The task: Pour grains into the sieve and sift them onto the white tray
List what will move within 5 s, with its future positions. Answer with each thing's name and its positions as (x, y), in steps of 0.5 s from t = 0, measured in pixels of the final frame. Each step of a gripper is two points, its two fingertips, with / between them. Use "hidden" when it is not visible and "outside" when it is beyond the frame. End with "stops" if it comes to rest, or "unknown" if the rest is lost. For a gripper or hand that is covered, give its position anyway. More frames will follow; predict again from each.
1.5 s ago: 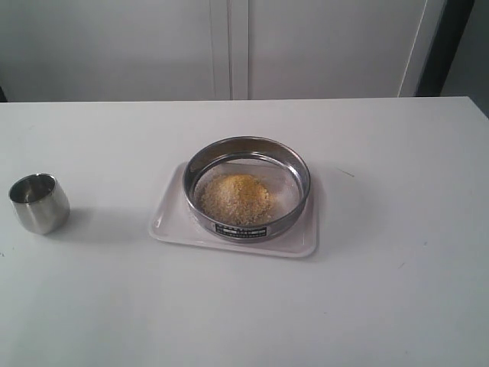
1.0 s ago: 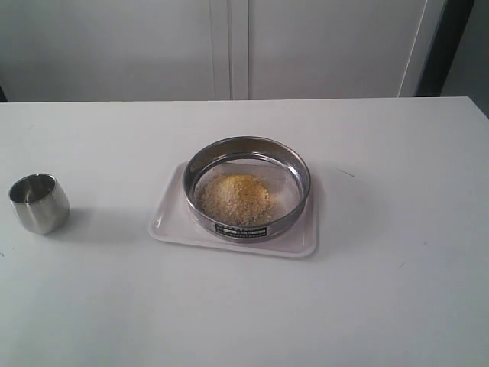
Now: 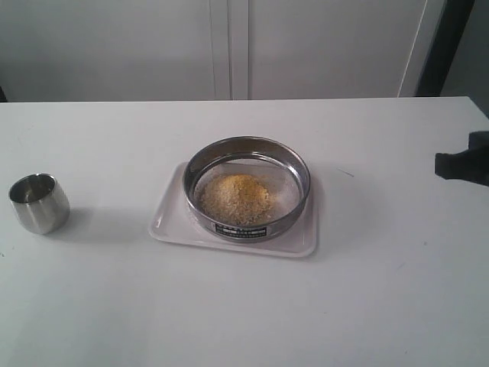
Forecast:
round metal sieve: (247, 190) (247, 190) (247, 190) (247, 190) (247, 190) (247, 190) (247, 194) (246, 189) (254, 181) (257, 184) (259, 187)
robot's right gripper: (476, 141)/(476, 141) (428, 223)/(428, 223) (321, 169)/(332, 166) (295, 153)/(328, 145) (287, 175)/(317, 168) (292, 183)/(309, 179) (297, 177)/(300, 176) (294, 173)/(297, 173) (301, 163)/(303, 163) (304, 161)/(307, 161) (308, 165)/(310, 165)

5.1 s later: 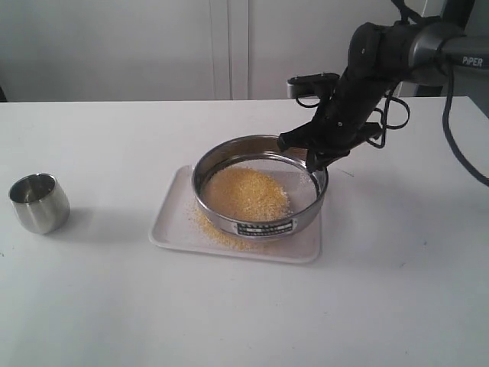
round metal sieve: (260, 188) (255, 183) (250, 179) (244, 174) (245, 177) (246, 180) (248, 184) (249, 187) (255, 193) (252, 194) (243, 187)
robot's right gripper: (310, 168)/(313, 168) (300, 165)/(303, 165) (297, 165)/(300, 165) (294, 168)/(297, 168) (300, 170)/(303, 170) (297, 167)/(300, 167) (302, 173)/(304, 173) (298, 174)/(301, 174) (299, 176)/(301, 176) (303, 177)/(306, 176) (288, 175)/(291, 175)

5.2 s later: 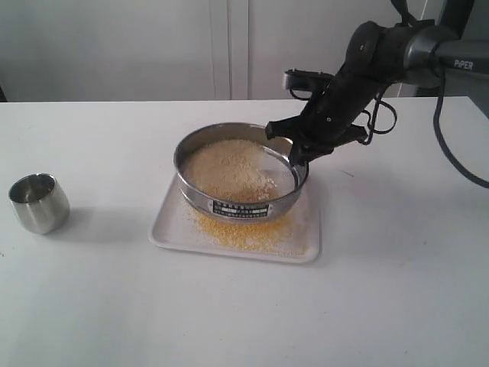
round metal sieve: (241, 172) (248, 168) (252, 169) (257, 173) (249, 171) (271, 147) (253, 151) (254, 169) (249, 173) (245, 172) (245, 171)
robot's right gripper: (291, 163)/(293, 164) (293, 149)/(296, 149) (301, 151)/(303, 151) (303, 154)/(306, 153) (295, 152)/(298, 152) (335, 138)/(338, 137) (300, 136)/(302, 136) (300, 152)/(302, 152) (293, 146)/(296, 146) (292, 151)/(294, 150) (285, 154)/(288, 153)

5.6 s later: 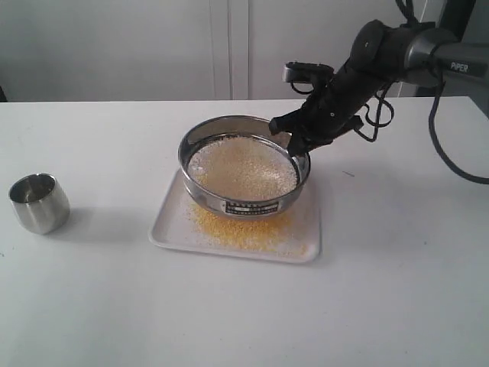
round metal sieve: (244, 167) (247, 174) (249, 182) (248, 185) (246, 186) (244, 187) (244, 181) (244, 174) (244, 188) (237, 177) (235, 171)
robot's right gripper: (288, 156)/(290, 156) (293, 162)/(296, 162) (282, 153)/(284, 153) (294, 153)/(296, 152) (296, 167)/(298, 166) (285, 167)/(287, 166) (283, 150)/(285, 150) (290, 150)/(292, 149) (289, 153)/(291, 152) (280, 158)/(282, 158) (282, 150)/(284, 150)

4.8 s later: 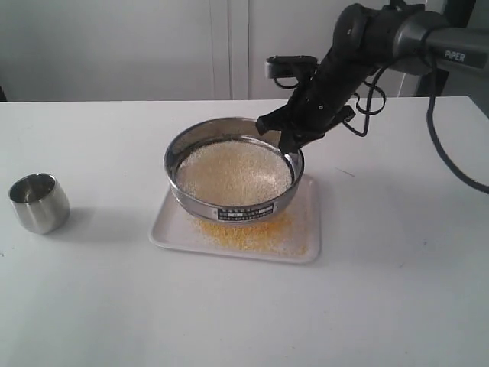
round metal sieve: (234, 171) (238, 173) (255, 159) (305, 154) (358, 167) (393, 177) (396, 168) (388, 181) (384, 187) stops
robot's right gripper: (281, 152)/(284, 152) (271, 152)/(273, 151) (306, 129)/(309, 129) (346, 110)/(350, 109) (425, 142)/(429, 142) (464, 146)/(468, 147) (457, 164)/(461, 164) (445, 175)/(448, 176) (438, 186)/(441, 187) (427, 187)/(450, 190) (435, 154)/(469, 158)

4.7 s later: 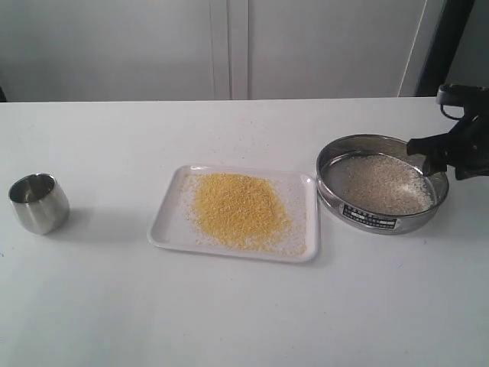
robot's right gripper: (427, 172)/(459, 175) (445, 151)/(467, 153) (445, 149)/(446, 149) (441, 151)/(441, 151) (454, 160)/(454, 160) (484, 171)/(484, 171) outside stops

